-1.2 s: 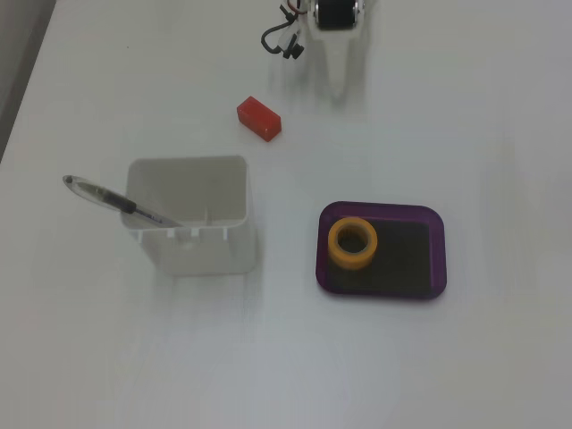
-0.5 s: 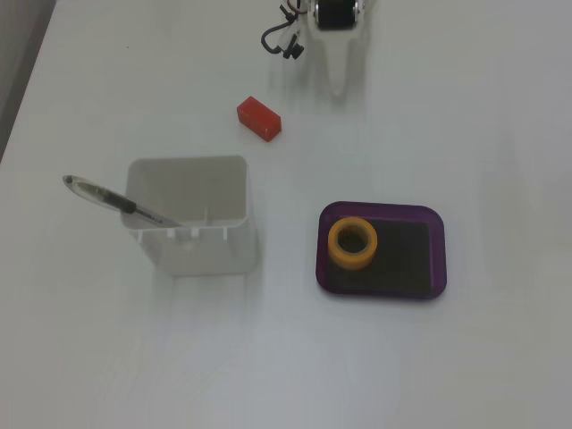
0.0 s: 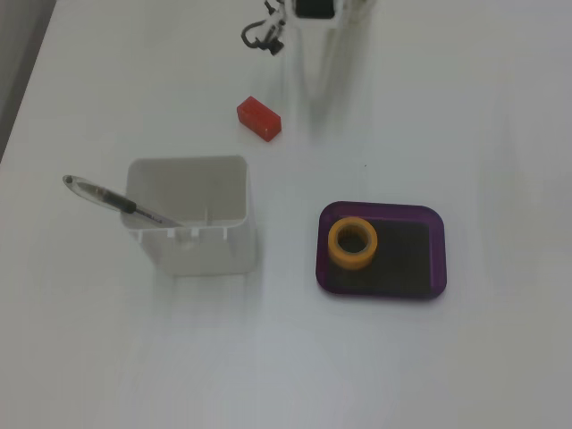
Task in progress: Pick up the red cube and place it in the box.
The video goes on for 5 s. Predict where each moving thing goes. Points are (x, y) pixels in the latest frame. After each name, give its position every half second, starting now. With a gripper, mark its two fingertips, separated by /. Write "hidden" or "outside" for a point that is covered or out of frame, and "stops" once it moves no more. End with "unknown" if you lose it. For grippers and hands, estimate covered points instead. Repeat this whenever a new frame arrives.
red block: (259, 119) (259, 119) (259, 119) (261, 118) (268, 110) (343, 87) (401, 134) (417, 213) (419, 241) (406, 242) (402, 241)
gripper: (309, 85)/(309, 85) (298, 80)/(282, 94) (276, 89)/(251, 113) (270, 102)/(245, 125) (270, 105)/(266, 109) (335, 88)/(334, 92) (401, 135)/(402, 140) (418, 216)/(419, 222) (419, 238)/(421, 244) (402, 227)/(405, 250) (428, 184)/(438, 212)

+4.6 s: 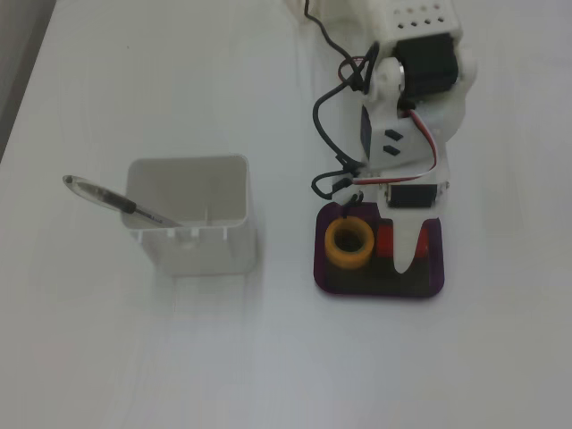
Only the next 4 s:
gripper: (399, 222)/(402, 252) (429, 174)/(441, 200) (345, 81)/(343, 109) (322, 74)/(317, 92) (321, 91)/(316, 103) (321, 88)/(321, 89) stops

